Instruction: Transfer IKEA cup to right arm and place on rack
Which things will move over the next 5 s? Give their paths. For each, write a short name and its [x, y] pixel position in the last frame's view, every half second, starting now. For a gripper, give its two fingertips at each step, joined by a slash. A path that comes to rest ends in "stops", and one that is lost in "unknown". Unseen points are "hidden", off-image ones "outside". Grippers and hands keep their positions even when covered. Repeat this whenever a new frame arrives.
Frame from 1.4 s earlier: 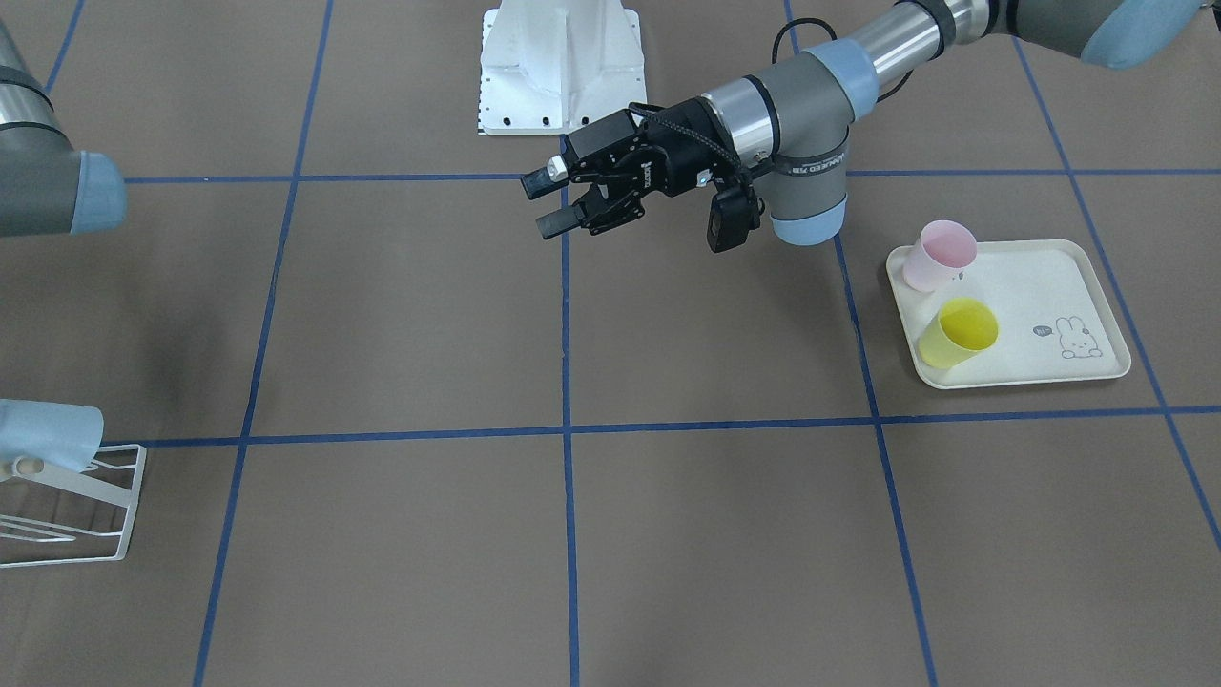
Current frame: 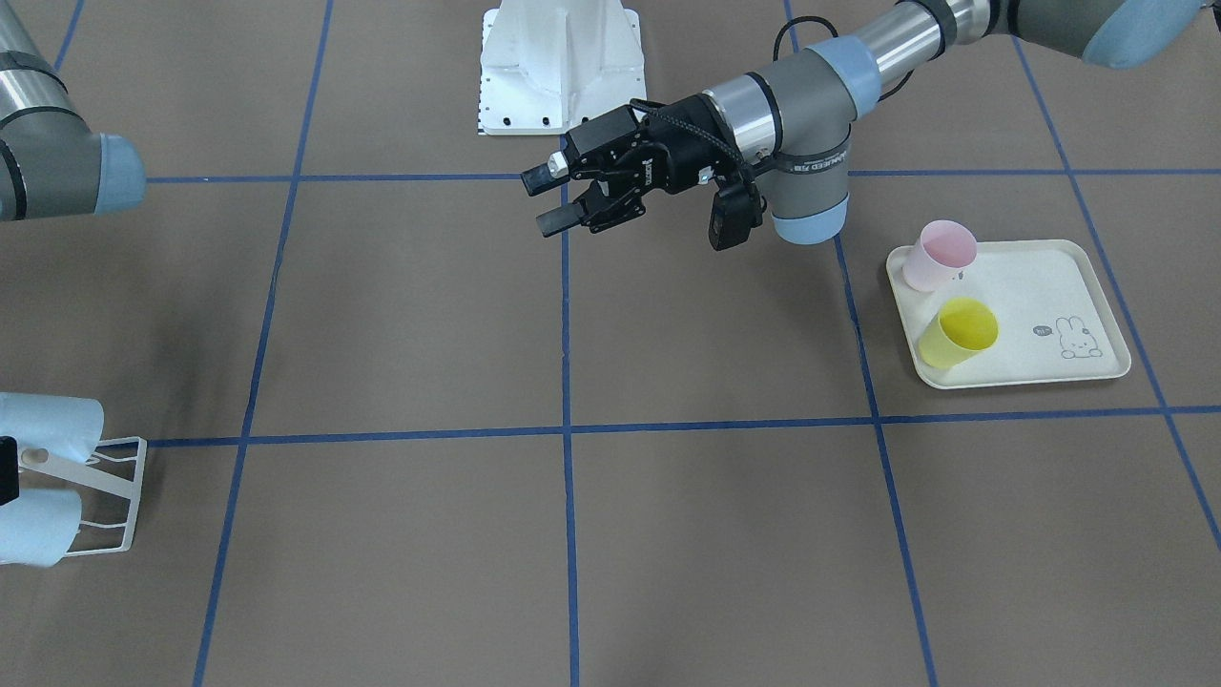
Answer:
robot's left gripper: [539, 227]/[525, 187] [606, 279]/[587, 237] [829, 385]/[789, 343] [1082, 440]/[1014, 405] [1147, 388]/[1079, 365] [1134, 346]/[1067, 331] [1038, 316]/[970, 296] [1021, 310]/[960, 292] [1016, 318]/[961, 302] [1016, 328]/[964, 314] [1012, 344]/[965, 333]
robot's right gripper: outside [15, 505]/outside [89, 432]/[0, 420] [161, 389]/[79, 383] [217, 337]/[141, 340] [250, 318]/[178, 324] stops

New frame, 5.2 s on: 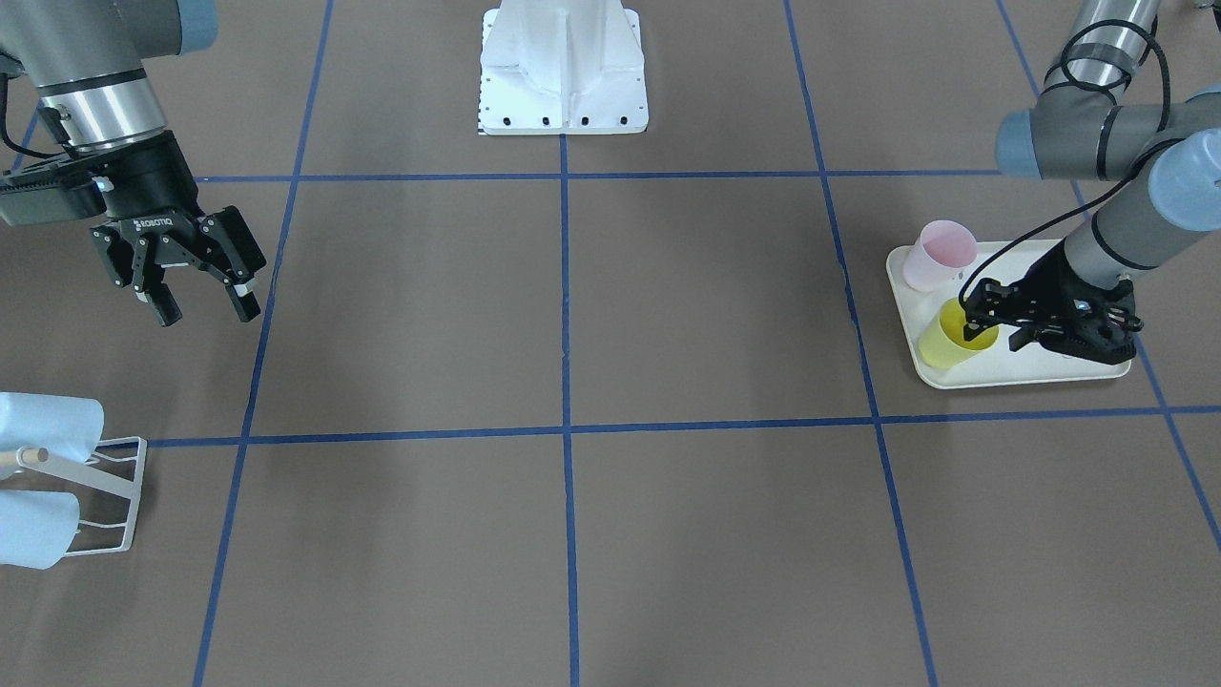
yellow cup: [958, 334] [942, 334] [926, 334] [910, 334] [759, 308] [685, 285] [636, 259] [583, 193] [563, 178] [543, 164] [528, 152]
robot's left gripper: [1010, 345]/[966, 335] [996, 345]/[975, 340] [988, 339]/[986, 339] [954, 337]/[952, 337] [791, 308]/[789, 307] [699, 300]/[698, 300] [665, 268]/[664, 267] [606, 209]/[606, 208] [577, 184]/[577, 183] [561, 177]/[561, 176] [554, 174]/[554, 173]
robot's right gripper: [250, 317]/[178, 322] [250, 317]/[178, 321] [254, 315]/[181, 320] [295, 305]/[228, 311] [393, 259]/[339, 268] [467, 170]/[430, 186] [488, 110]/[472, 129] [486, 127]/[480, 138] [485, 140]/[481, 149] stops

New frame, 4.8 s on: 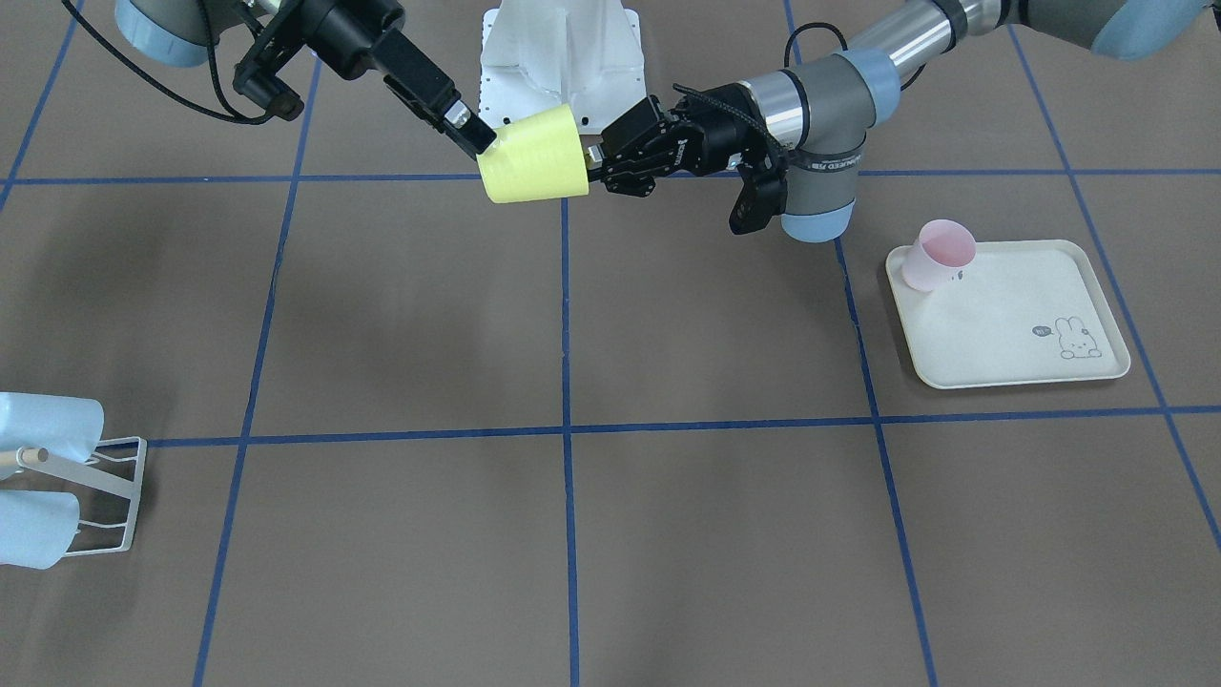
yellow cup: [532, 156] [522, 147] [512, 137] [507, 130] [523, 131] [462, 165] [379, 207] [296, 249] [190, 305] [74, 366] hidden
robot's left gripper: [558, 177]/[558, 175] [546, 168]/[546, 166] [535, 158]/[535, 156] [530, 153]/[530, 151] [531, 160]/[529, 147] [552, 188]/[545, 128] [574, 214]/[563, 153] [609, 261]/[584, 186] [662, 285]/[623, 194] [677, 302]/[627, 219] [695, 342]/[635, 275]
robot's right gripper: [488, 145]/[484, 153] [488, 148]/[484, 155] [487, 151]/[484, 157] [490, 154]/[488, 157] [497, 154]/[495, 156] [480, 163]/[481, 166] [423, 190]/[423, 193] [298, 253]/[299, 253] [125, 331]/[133, 324] [19, 393]/[21, 382] outside

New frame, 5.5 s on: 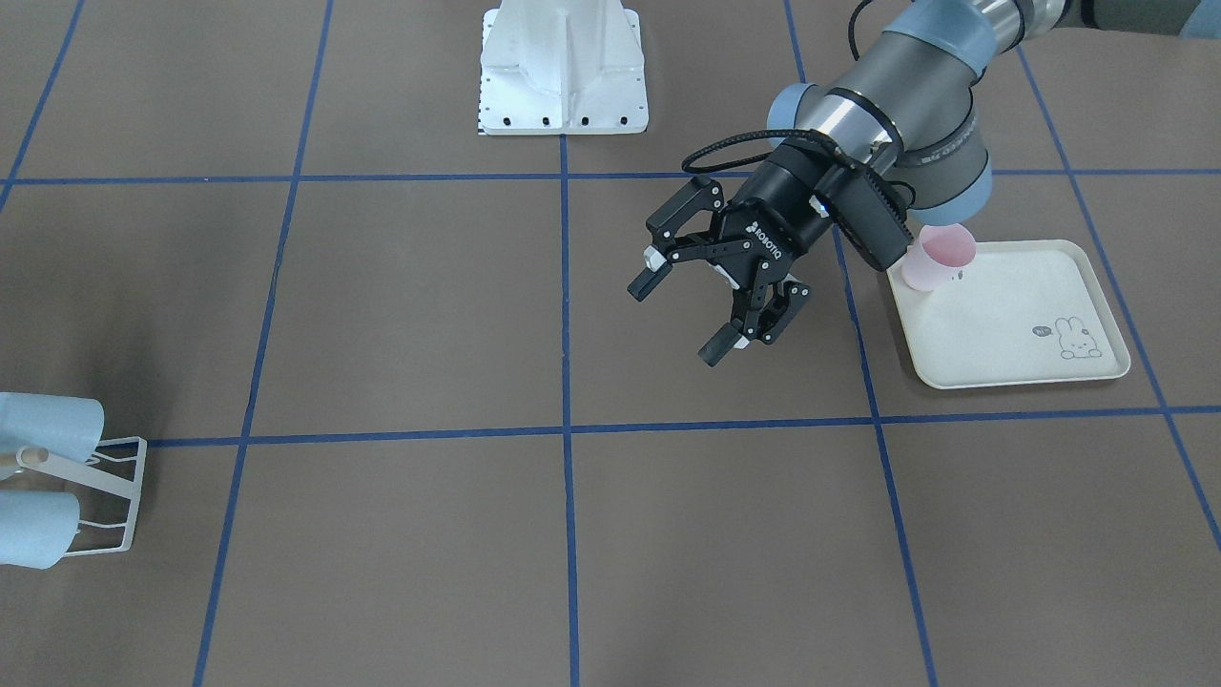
robot's left gripper: [702, 359]/[637, 299] [702, 361]/[636, 301] [697, 358]/[631, 298] [692, 356]/[627, 295] [692, 355]/[626, 294] [691, 354]/[625, 293] [694, 356]/[628, 295] [758, 398]/[680, 346] [946, 426]/[857, 382] [1038, 344]/[955, 318] [1074, 293]/[995, 279]
robot's right gripper: outside outside outside outside outside outside outside outside [53, 489]/outside [106, 458]/[32, 447] [157, 415]/[86, 409]

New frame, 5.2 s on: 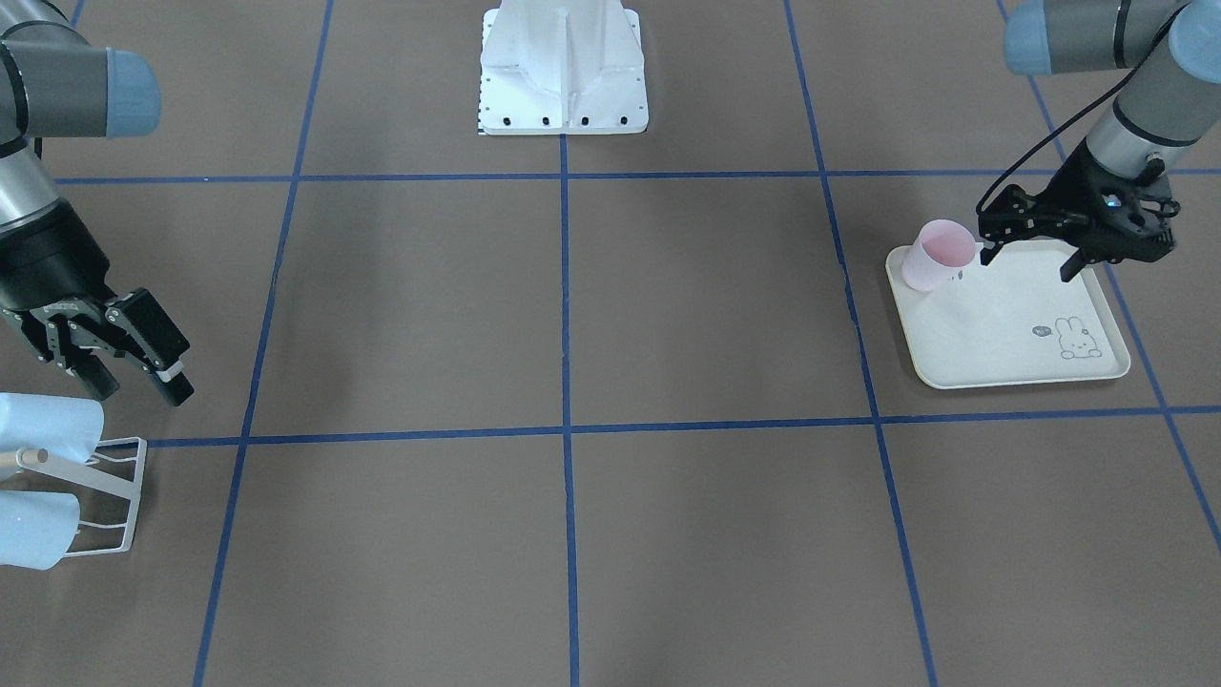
pink cup: [939, 256] [936, 254] [934, 253] [902, 252] [837, 253] [773, 254] [637, 195] [556, 155] [525, 136] [494, 116] [475, 104]
robot's left gripper: [1060, 277]/[986, 261] [1008, 251]/[946, 234] [982, 251]/[932, 236] [955, 251]/[952, 250] [975, 265]/[973, 264] [811, 259]/[809, 258] [649, 217]/[648, 215] [550, 154]/[549, 152] [510, 132]/[509, 129] [499, 128]/[497, 126] [495, 129]/[493, 126]
robot's right gripper: [182, 398]/[113, 394] [210, 381]/[143, 378] [214, 376]/[147, 374] [211, 373]/[145, 371] [247, 355]/[185, 353] [380, 287]/[334, 285] [439, 208]/[412, 212] [443, 173]/[437, 175] [443, 176]/[444, 174] [446, 171]/[446, 168] [450, 149]/[449, 149]

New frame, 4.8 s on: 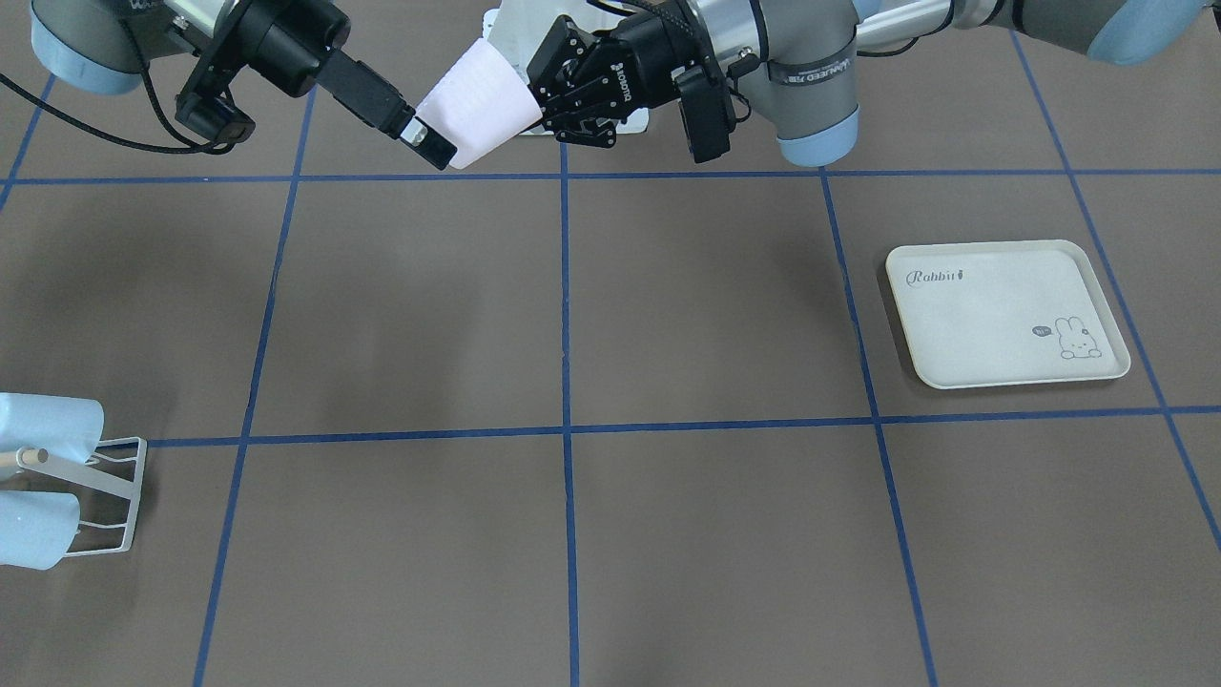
pink cup: [477, 105] [474, 103] [470, 101] [467, 99] [467, 98] [337, 199] [170, 329] [4, 459] hidden hidden hidden
robot's left gripper: [496, 129]/[495, 126] [493, 126]/[492, 124] [486, 120]/[484, 117] [485, 125]/[484, 122] [485, 124]/[482, 119] [522, 158]/[487, 94] [593, 244]/[540, 185] [796, 367]/[715, 326] [971, 386]/[878, 350] [1037, 385]/[942, 351] [1041, 382]/[945, 349]
robot's right gripper: [450, 159]/[449, 157] [446, 147]/[445, 148] [449, 144]/[447, 145] [450, 138]/[447, 140] [455, 144]/[453, 143] [412, 174]/[413, 173] [191, 335]/[175, 332] outside outside outside outside

